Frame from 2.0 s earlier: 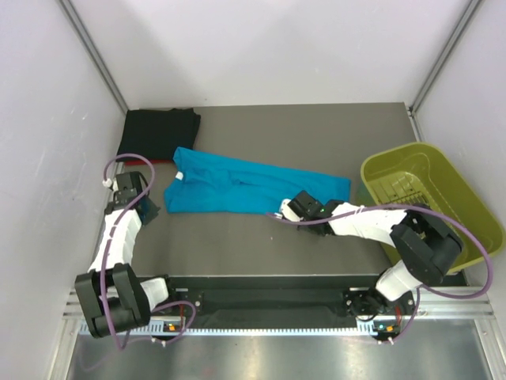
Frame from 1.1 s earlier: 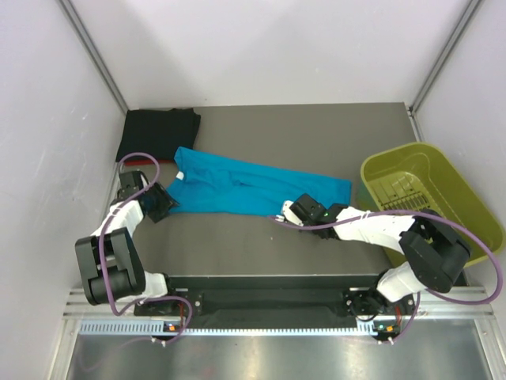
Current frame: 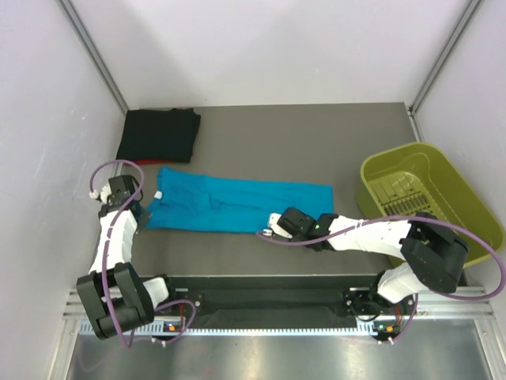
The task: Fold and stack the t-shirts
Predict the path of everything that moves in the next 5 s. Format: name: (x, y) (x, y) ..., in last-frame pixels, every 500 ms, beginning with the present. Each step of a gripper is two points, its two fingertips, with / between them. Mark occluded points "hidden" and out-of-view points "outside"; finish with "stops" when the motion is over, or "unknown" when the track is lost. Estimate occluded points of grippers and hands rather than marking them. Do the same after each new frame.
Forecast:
robot's left gripper: (142, 226)/(142, 226) (122, 223)/(130, 212) (166, 186)/(176, 178) (202, 182)/(212, 177) (202, 190)/(212, 185) (198, 192)/(208, 187) (197, 191)/(207, 186) (198, 184)/(208, 179) (231, 182)/(240, 178) (232, 178)/(241, 174) (245, 172)/(256, 170)
robot's right gripper: (313, 230)/(313, 230) (317, 236)/(319, 227) (302, 191)/(311, 184) (324, 214)/(334, 212) (325, 227)/(331, 226) (332, 229)/(332, 229) (332, 236)/(336, 236) (325, 225)/(331, 226) (330, 230)/(330, 230) (333, 233)/(333, 233) (327, 227)/(332, 227)

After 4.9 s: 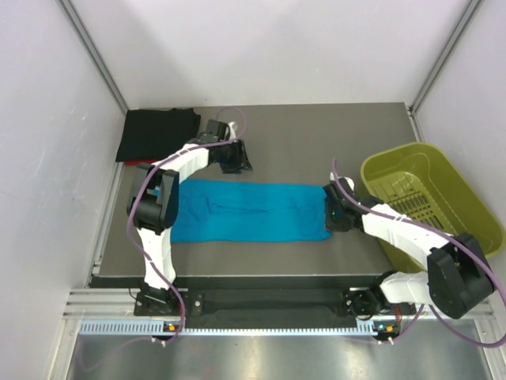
robot's left gripper: (242, 172)/(252, 170) (279, 187)/(288, 187) (287, 190)/(296, 189) stops
robot's right gripper: (327, 227)/(332, 227) (328, 227)/(333, 227) (326, 227)/(331, 227) (330, 235)/(330, 235) (331, 236)/(331, 236) (332, 242)/(332, 242) (332, 245)/(332, 245) (331, 238)/(337, 239) (332, 233)/(333, 233) (335, 236)/(335, 236) (326, 212)/(327, 212)

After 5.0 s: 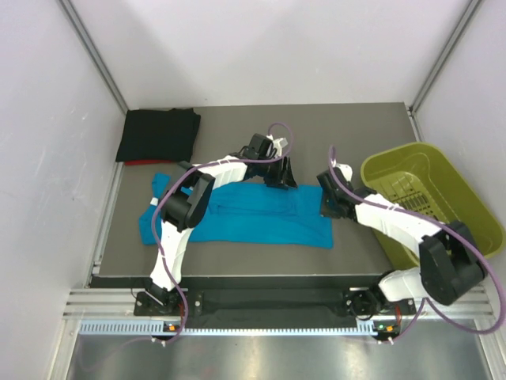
robot's left gripper: (288, 188)/(296, 187) (268, 174)/(278, 172) (159, 183)/(170, 175) (162, 206)/(172, 198) (159, 209)/(170, 201) (161, 210)/(171, 203) (167, 204)/(167, 204) (168, 194)/(168, 194) (172, 192)/(172, 192) (166, 179)/(173, 174) (166, 191)/(174, 186)
robot's right gripper: (326, 212)/(327, 212) (331, 214)/(333, 215) (245, 171)/(253, 170) (206, 196)/(215, 193) (198, 202)/(205, 200) (198, 203)/(204, 201) (202, 201)/(202, 201) (210, 197)/(210, 197) (213, 190)/(213, 190) (216, 191)/(220, 190) (220, 196)/(225, 194)

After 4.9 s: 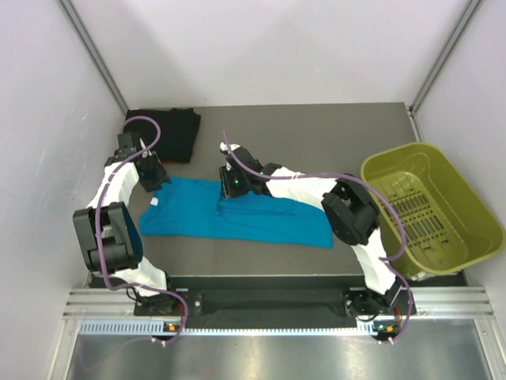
robot's left gripper: (163, 188)/(171, 183) (164, 215)/(172, 209) (159, 201)/(166, 196) (168, 227)/(170, 224) (156, 208)/(161, 203) (163, 204)/(168, 199) (171, 192)/(177, 188) (174, 187)/(179, 183) (198, 185)/(204, 181) (205, 190)/(210, 186) (211, 188)/(217, 184)
robot's right gripper: (222, 195)/(227, 194) (222, 215)/(224, 215) (232, 214)/(234, 213) (247, 210)/(249, 210) (283, 196)/(290, 195) (309, 192)/(314, 192) (326, 203)/(332, 203) (298, 198)/(310, 194) (279, 214)/(288, 202) (283, 222)/(294, 211) (285, 223)/(299, 216)

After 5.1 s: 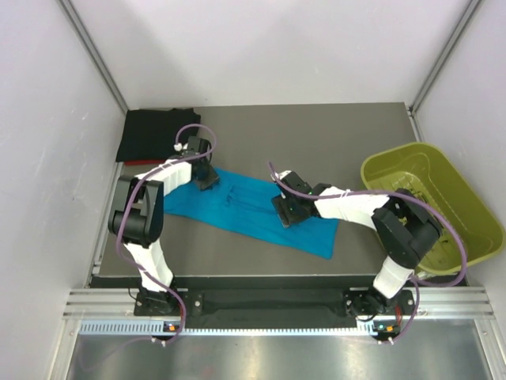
teal t-shirt: (245, 207) (257, 212) (270, 218) (273, 219) (274, 219) (275, 207) (285, 194) (284, 193) (284, 193) (284, 193) (276, 187)
robot's left gripper: (213, 188)/(218, 184) (222, 187)/(227, 184) (235, 193)/(242, 190) (213, 195)/(221, 191) (218, 183)/(227, 180) (230, 162)/(237, 159) (251, 139)/(258, 135) (247, 141)/(256, 138) (219, 149)/(227, 145) (219, 139)/(223, 137) (221, 129)/(221, 129)
robot's right gripper: (286, 223)/(300, 216) (297, 231)/(313, 227) (307, 239)/(324, 236) (287, 212)/(303, 207) (288, 208)/(306, 202) (294, 193)/(312, 188) (293, 182)/(311, 178) (296, 191)/(314, 186) (298, 219)/(311, 215) (290, 238)/(301, 234) (284, 232)/(295, 228)

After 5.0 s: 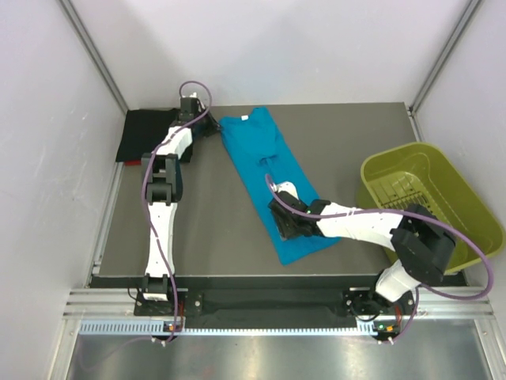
teal t-shirt: (276, 187) (273, 183) (273, 183) (273, 184) (267, 189) stops
robot's left gripper: (221, 129)/(221, 129) (220, 125)/(223, 122) (204, 115)/(210, 111) (188, 152)/(195, 147) (184, 179)/(192, 172) (208, 214)/(217, 209) (231, 247)/(240, 242) (244, 254)/(252, 250) (243, 256)/(251, 253) (243, 260)/(250, 256) (246, 266)/(253, 263)
robot's right gripper: (284, 232)/(295, 228) (273, 222)/(284, 217) (268, 251)/(276, 246) (273, 252)/(273, 252) (253, 259)/(253, 259) (254, 251)/(265, 246) (310, 246)/(322, 246) (314, 254)/(320, 254) (315, 253)/(317, 253) (318, 253)/(318, 253) (315, 254)/(321, 254)

